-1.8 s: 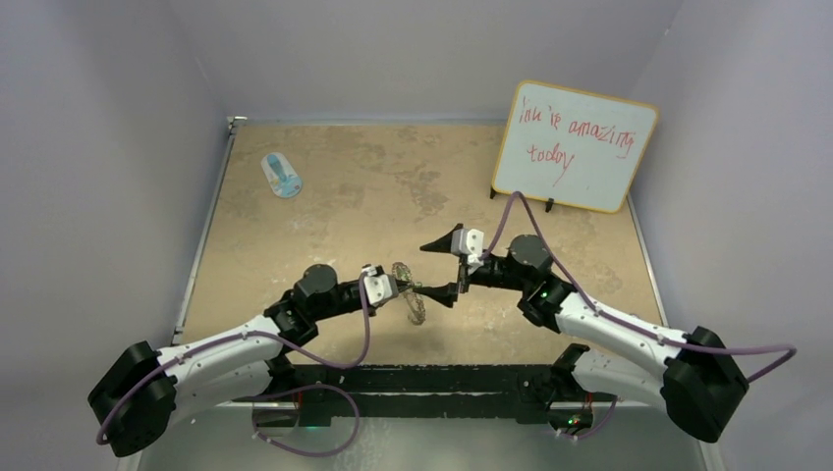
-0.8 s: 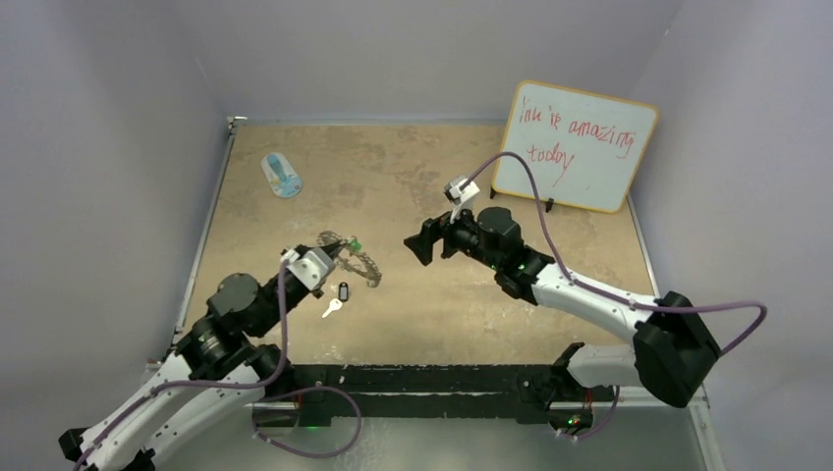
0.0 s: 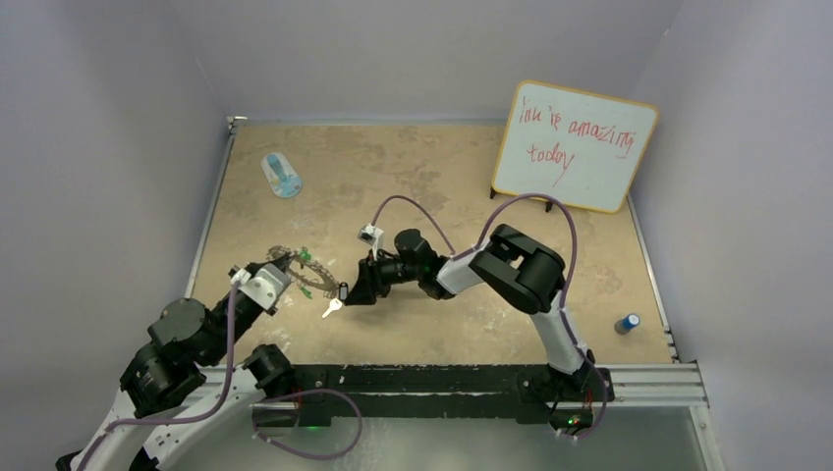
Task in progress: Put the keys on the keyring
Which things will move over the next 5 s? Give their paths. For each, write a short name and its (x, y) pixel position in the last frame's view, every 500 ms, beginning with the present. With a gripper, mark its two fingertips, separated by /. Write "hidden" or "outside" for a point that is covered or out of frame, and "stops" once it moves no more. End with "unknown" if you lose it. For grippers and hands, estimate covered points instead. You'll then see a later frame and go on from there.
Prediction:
large metal keyring: (303, 271) (316, 272) (361, 275) (375, 275) (380, 276) (380, 277) (380, 277) (380, 277) (383, 280) (388, 286) (394, 293)
silver key with black tag: (338, 299) (342, 299) (409, 268) (434, 286) (442, 293) (442, 293) (442, 293) (442, 290) (436, 282) (426, 286) (415, 289)
key with green tag: (305, 290) (312, 289) (356, 289) (360, 292) (362, 293) (362, 294) (362, 294) (362, 294) (363, 295) hidden hidden
key with green tag: (305, 256) (320, 259) (366, 263) hidden hidden hidden hidden hidden hidden hidden (404, 289)
robot's left gripper: (292, 252)/(294, 254) (309, 254)/(310, 255) (359, 258)/(360, 259) (375, 257)/(377, 259) (373, 259)/(374, 260) (375, 264)/(376, 265) (375, 264)/(376, 266) (375, 264)/(376, 266) (378, 267)/(380, 269) (395, 277)/(395, 279) (400, 282)/(400, 284)
robot's right gripper: (345, 301)/(352, 292) (340, 286)/(340, 286) (403, 252)/(403, 252) (424, 267)/(442, 252) (435, 281)/(448, 275) (438, 284)/(448, 279) (444, 288)/(450, 284) (447, 285)/(448, 285) (442, 270)/(442, 270) (433, 272)/(433, 272) (420, 282)/(420, 282)

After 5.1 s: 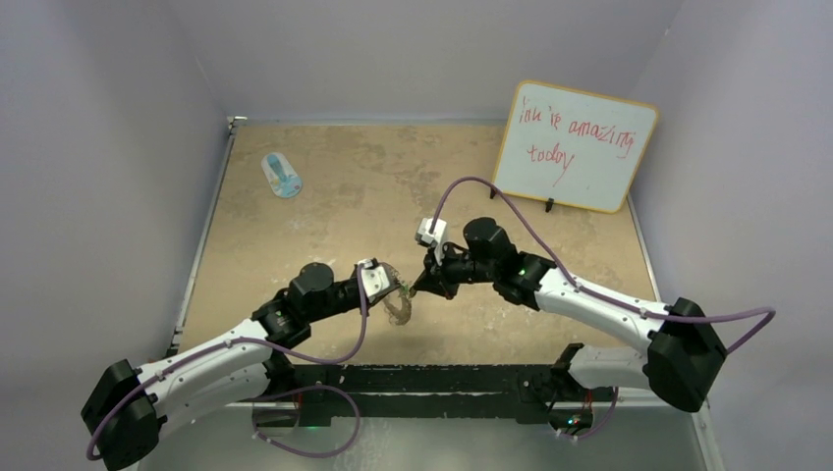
robot's right gripper: (414, 286)/(414, 285) (407, 289)/(407, 289) (407, 281)/(407, 280) (412, 276)/(412, 275) (414, 280)/(421, 266) (419, 282)/(425, 264) (409, 301)/(409, 284) (408, 292)/(408, 281) (408, 294)/(407, 288) (407, 293)/(407, 293) (409, 274)/(409, 274)

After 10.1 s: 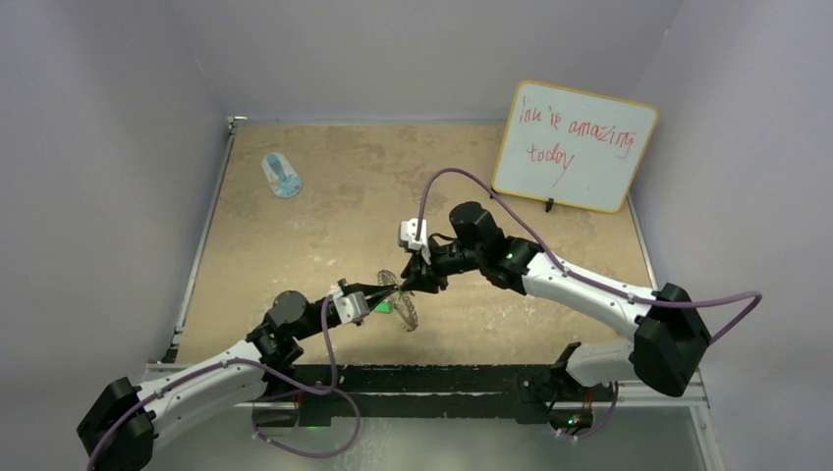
robot's left gripper: (398, 286)/(398, 287) (398, 286)/(399, 288) (398, 286)/(398, 288) (397, 287)/(398, 289) (398, 286)/(399, 288) (398, 287)/(399, 289) (398, 288)/(399, 289) (398, 287)/(399, 289) (399, 287)/(399, 289) (396, 275)/(400, 284) (388, 266)/(392, 279)

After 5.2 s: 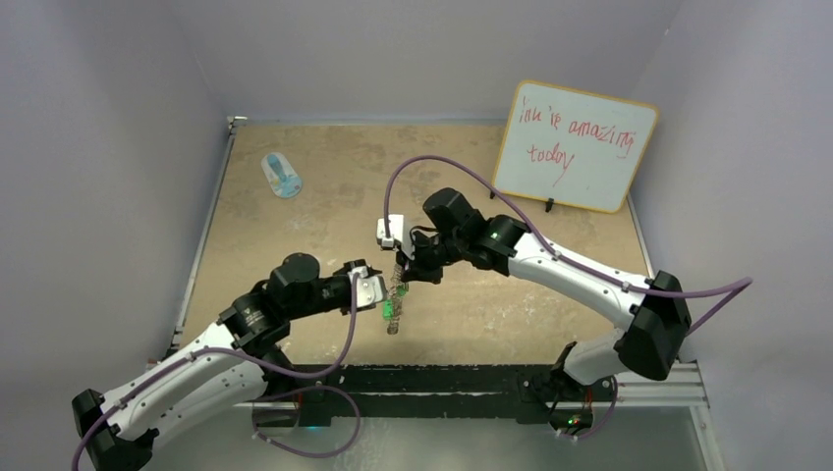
robot's left gripper: (383, 273)/(387, 289) (388, 284)/(390, 296) (392, 291)/(392, 293) (385, 288)/(386, 290) (385, 287)/(385, 289) (385, 286)/(386, 288) (386, 286)/(387, 288) (387, 287)/(388, 289) (387, 286)/(388, 292) (372, 283)/(375, 296) (372, 285)/(374, 297)
robot's right gripper: (401, 278)/(401, 278) (394, 289)/(394, 289) (393, 291)/(393, 290) (393, 288)/(393, 287) (395, 288)/(395, 288) (402, 290)/(403, 276) (397, 290)/(397, 277) (387, 294)/(387, 288) (387, 289)/(387, 289) (382, 287)/(382, 286) (378, 293)/(378, 293)

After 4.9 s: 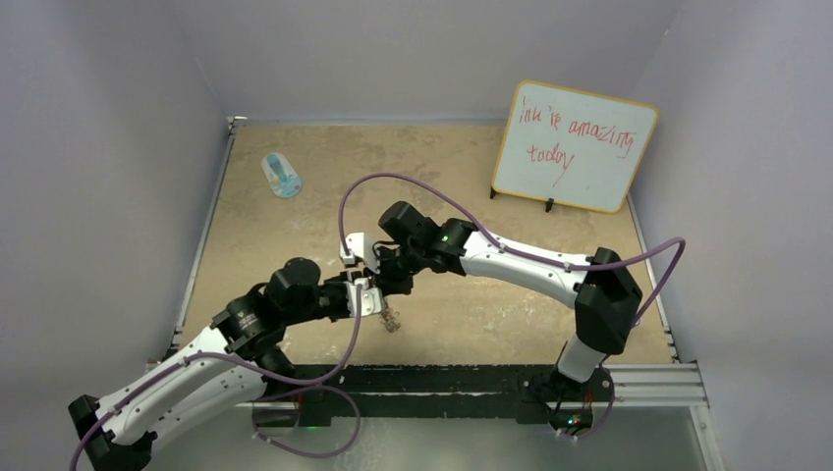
robot's left gripper: (371, 284)/(373, 297) (374, 289)/(375, 295) (379, 291)/(379, 293) (383, 287)/(383, 289) (389, 284)/(390, 286) (391, 284)/(392, 286) (388, 274)/(392, 286) (380, 282)/(383, 298) (383, 289)/(384, 301) stops
robot's right gripper: (378, 293)/(378, 292) (379, 293)/(379, 293) (381, 298)/(381, 298) (393, 283)/(393, 276) (400, 288)/(399, 274) (391, 286)/(391, 285) (396, 280)/(396, 280) (390, 283)/(390, 283) (383, 294)/(383, 294) stops

